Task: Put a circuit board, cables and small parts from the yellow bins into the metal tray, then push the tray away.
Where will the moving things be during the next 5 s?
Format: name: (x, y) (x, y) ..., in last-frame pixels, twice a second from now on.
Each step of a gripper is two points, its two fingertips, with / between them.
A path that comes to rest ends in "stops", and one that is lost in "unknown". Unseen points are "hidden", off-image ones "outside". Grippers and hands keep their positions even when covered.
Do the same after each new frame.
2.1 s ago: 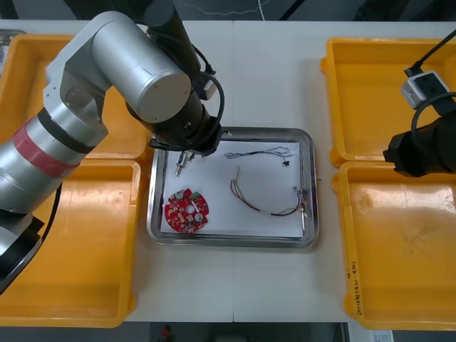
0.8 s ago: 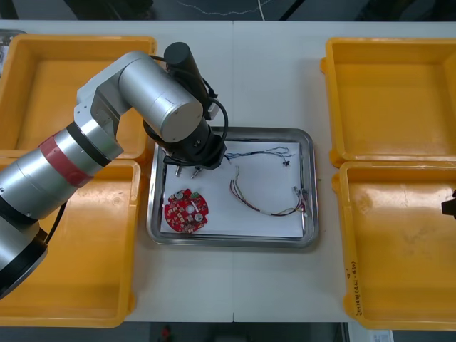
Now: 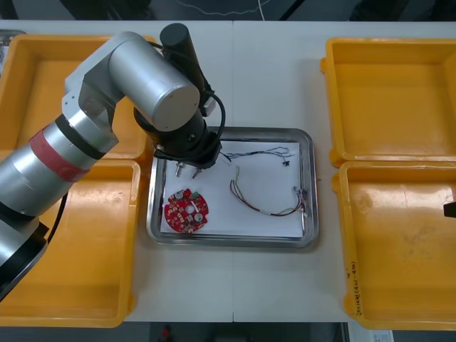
metal tray: (233, 187) (233, 187) (233, 187) (233, 187) (233, 187) (233, 187) (233, 187) (233, 187) (233, 184) (234, 175) (234, 158)
metal connector with black wire: (207, 163) (207, 163) (207, 163) (207, 163) (207, 163) (207, 163) (207, 163) (207, 163) (208, 160) (209, 153) (206, 140)
metal connector with black wire: (186, 158) (186, 158) (186, 158) (186, 158) (186, 158) (186, 158) (186, 158) (186, 158) (186, 155) (186, 148) (183, 138)
round red circuit board: (186, 212) (186, 212) (186, 212) (186, 212) (186, 212) (186, 212) (186, 212) (186, 212) (186, 208) (187, 199) (189, 187)
thin dark cable: (262, 153) (262, 153) (262, 153) (262, 153) (262, 153) (262, 153) (262, 153) (262, 153) (263, 151) (264, 144) (260, 127)
multicoloured wire harness: (266, 200) (266, 200) (266, 200) (266, 200) (266, 200) (266, 200) (266, 200) (266, 200) (267, 198) (267, 190) (267, 171)
robot's left gripper: (210, 165)/(188, 159) (176, 147)/(152, 143) (124, 146)/(100, 145) (83, 162)/(57, 163) (52, 180)/(25, 184) (41, 192)/(13, 196) stops
robot's right gripper: (445, 211)/outside (433, 206)/outside (369, 191)/(391, 181) (303, 222)/(319, 202) (275, 234)/(286, 210) (240, 247)/(245, 221) (232, 254)/(235, 229) (228, 252)/(231, 228) (230, 242)/(230, 235) (228, 231)/(229, 224) (236, 217)/(236, 211)

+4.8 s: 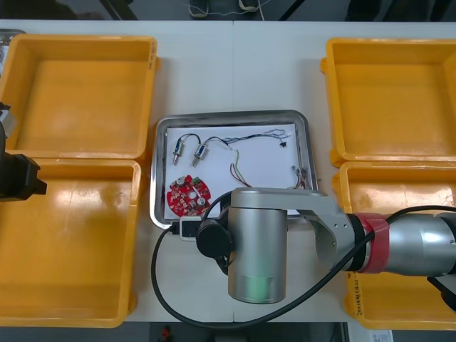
metal tray: (234, 168) (235, 143) (238, 125) (240, 110) (234, 102) (234, 89) (234, 82) stops
metal connector with black wire: (205, 150) (208, 126) (210, 109) (213, 95) (209, 83) (209, 72) (210, 66) stops
metal connector with black wire: (182, 147) (185, 124) (188, 107) (191, 92) (187, 81) (188, 70) (189, 64) stops
round red circuit board: (188, 197) (191, 172) (195, 152) (196, 136) (191, 123) (191, 111) (193, 104) stops
thin dark cable: (259, 136) (260, 114) (262, 97) (264, 84) (259, 73) (259, 63) (259, 58) stops
multicoloured wire harness: (266, 181) (267, 156) (269, 137) (270, 122) (265, 111) (265, 99) (265, 93) stops
robot's right gripper: (233, 225)/(233, 219) (236, 196)/(236, 190) (239, 176)/(239, 170) (239, 159)/(239, 154) (232, 145)/(232, 140) (230, 133)/(230, 128) (231, 127)/(232, 118) (229, 130)/(231, 108) (241, 149)/(246, 125) (291, 145)/(302, 121) (345, 136)/(366, 120)

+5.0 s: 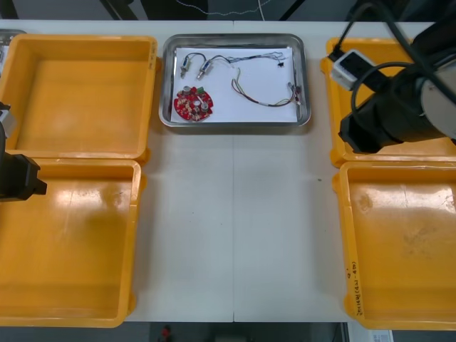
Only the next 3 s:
robot's right gripper: (345, 136)/(366, 120) (414, 158)/(441, 151) (449, 185)/outside (445, 193)/outside (442, 194)/outside stops

